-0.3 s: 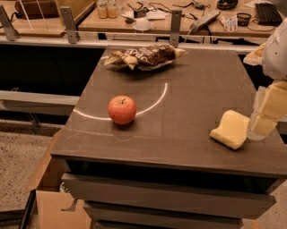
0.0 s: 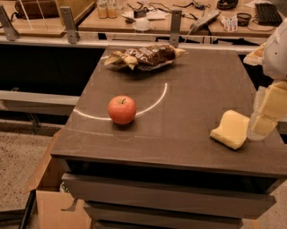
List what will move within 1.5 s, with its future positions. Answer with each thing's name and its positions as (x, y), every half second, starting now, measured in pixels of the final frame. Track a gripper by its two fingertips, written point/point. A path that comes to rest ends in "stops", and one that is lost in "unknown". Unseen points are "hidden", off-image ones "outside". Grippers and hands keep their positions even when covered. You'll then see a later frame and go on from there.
robot gripper: (245, 60)/(254, 136) (255, 61)/(252, 132) (278, 66)/(260, 130) (266, 72)/(254, 112)

